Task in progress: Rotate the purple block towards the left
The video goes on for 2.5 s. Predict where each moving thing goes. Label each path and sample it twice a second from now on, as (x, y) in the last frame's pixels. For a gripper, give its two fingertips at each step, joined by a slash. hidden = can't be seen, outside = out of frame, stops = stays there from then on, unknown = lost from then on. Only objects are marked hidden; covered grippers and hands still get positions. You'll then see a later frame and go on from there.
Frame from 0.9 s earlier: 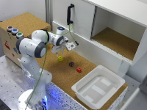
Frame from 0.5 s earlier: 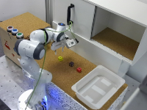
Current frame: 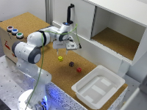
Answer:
gripper: (67, 51)/(59, 51) (75, 57)/(68, 55) (77, 61)/(71, 58) (77, 63)/(71, 60) (75, 63)/(71, 60) (74, 62)/(72, 61)

